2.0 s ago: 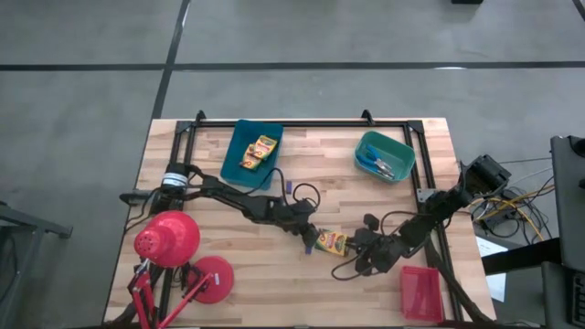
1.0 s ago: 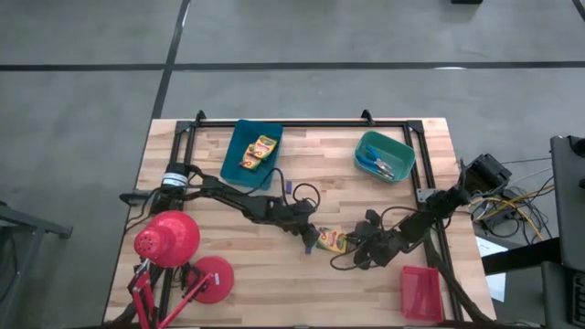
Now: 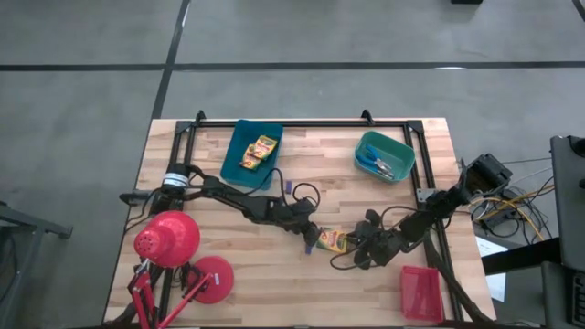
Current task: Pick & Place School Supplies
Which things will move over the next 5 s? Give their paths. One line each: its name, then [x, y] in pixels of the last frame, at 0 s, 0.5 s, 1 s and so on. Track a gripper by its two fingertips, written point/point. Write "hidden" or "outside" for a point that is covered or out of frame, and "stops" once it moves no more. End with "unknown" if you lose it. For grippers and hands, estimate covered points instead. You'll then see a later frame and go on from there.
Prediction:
yellow crayon box: [331, 240] [331, 240] [331, 240] [329, 236] [324, 233] [313, 236] stops
robot's left gripper: [317, 228]/[321, 232] [318, 228]/[322, 233] [317, 228]/[321, 233] [312, 229]/[316, 234] [308, 221]/[312, 227] [302, 209]/[306, 216] [289, 216]/[294, 221] [288, 229]/[292, 235] [290, 225]/[294, 230] [286, 223]/[289, 227] [291, 229]/[294, 232]
robot's right gripper: [347, 239]/[348, 237] [347, 239]/[348, 236] [347, 239]/[348, 236] [342, 234]/[343, 231] [336, 231]/[337, 229] [323, 236]/[324, 234] stops

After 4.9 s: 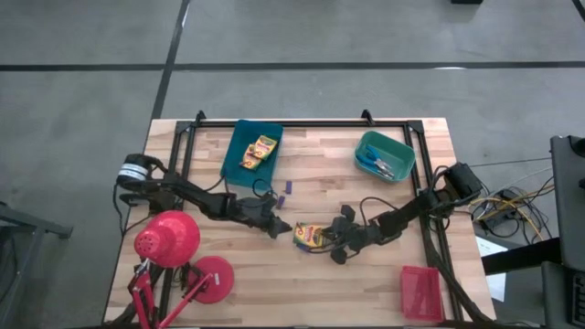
yellow crayon box: [310, 236] [310, 236] [310, 236] [310, 236] [310, 236] [310, 236] [310, 236] [311, 236] [312, 236] [315, 230] [303, 202]
robot's left gripper: [290, 226]/[292, 229] [292, 232]/[296, 235] [296, 233]/[299, 236] [297, 233]/[300, 236] [298, 232]/[302, 235] [298, 232]/[302, 235] [298, 232]/[301, 236] [299, 233]/[300, 234] [300, 233]/[301, 234] [303, 230]/[304, 232] [307, 222]/[308, 224]
robot's right gripper: [322, 234]/[323, 231] [322, 234]/[323, 231] [322, 234]/[323, 231] [322, 234]/[323, 231] [322, 234]/[323, 231] [322, 234]/[323, 231] [322, 234]/[323, 231] [322, 234]/[323, 231] [325, 232]/[325, 230] [337, 224]/[338, 222] [340, 222]/[341, 220]

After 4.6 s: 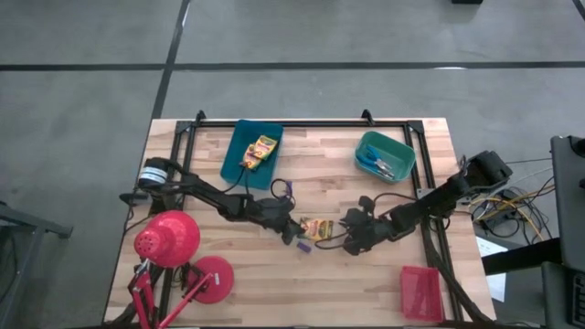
yellow crayon box: [316, 228] [299, 196] [282, 163] [262, 151] [255, 153] [251, 157] [251, 158] [252, 160] [252, 161] stops
robot's left gripper: [304, 229]/[305, 231] [307, 218]/[307, 220] [278, 171]/[280, 173] [255, 161]/[257, 162] [243, 163]/[246, 164] [244, 163]/[246, 164] [244, 162]/[247, 164] [244, 157]/[251, 162] [241, 154]/[252, 161] [249, 161]/[259, 167] [250, 156]/[260, 163]

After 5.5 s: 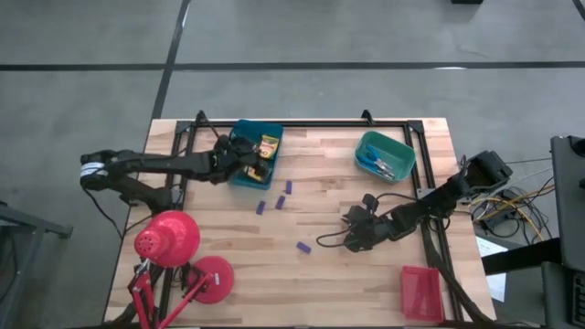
robot's left gripper: [250, 142]/[261, 149] [263, 159]/[272, 168] [278, 189]/[281, 202] [282, 215]/[282, 231] [267, 223]/[266, 239] stops
robot's right gripper: [341, 219]/[342, 217] [340, 220]/[341, 217] [339, 220]/[340, 218] [332, 218]/[333, 216] [325, 242]/[325, 239] [318, 251]/[318, 248] [314, 252]/[315, 249] [316, 243]/[316, 240] [314, 242]/[315, 239] [304, 250]/[306, 242] [300, 253]/[302, 246]

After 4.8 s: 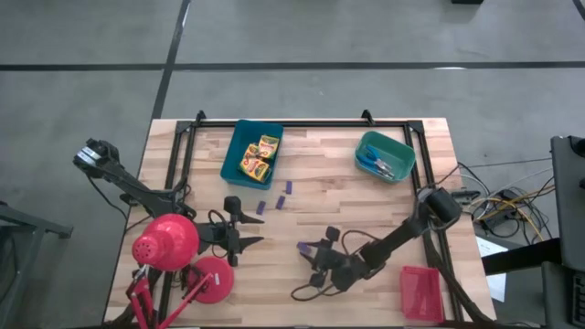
purple eraser: [303, 247] [304, 247] [305, 247] [305, 247] [316, 248] hidden hidden hidden hidden hidden hidden
robot's right gripper: [299, 251]/[302, 243] [301, 251]/[304, 244] [302, 248]/[304, 243] [303, 245]/[303, 244] [310, 246]/[310, 246] [354, 258]/[354, 257] [403, 288]/[404, 287] [422, 301]/[422, 300] [420, 299]/[420, 298] [417, 296]/[418, 295] [415, 296]/[418, 291]

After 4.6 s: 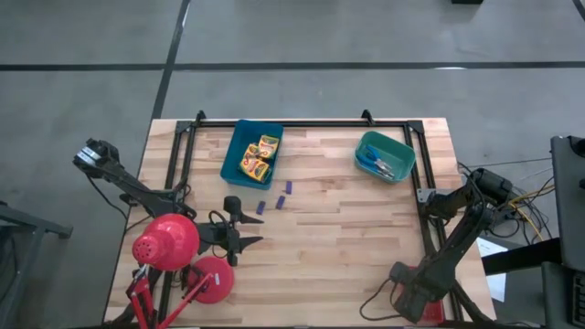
robot's left gripper: [263, 223]/[263, 238] [263, 223]/[263, 238] [263, 223]/[263, 238] [263, 223]/[263, 238] [263, 223]/[263, 238] [263, 223]/[263, 238] [263, 223]/[263, 238] [263, 226]/[263, 242] [262, 213]/[268, 226] [248, 209]/[256, 218] [252, 202]/[261, 210]
robot's right gripper: [417, 295]/[418, 293] [416, 296]/[420, 290] [417, 281]/[421, 276] [383, 243]/[386, 237] [348, 218]/[353, 213] [331, 216]/[335, 210] stops

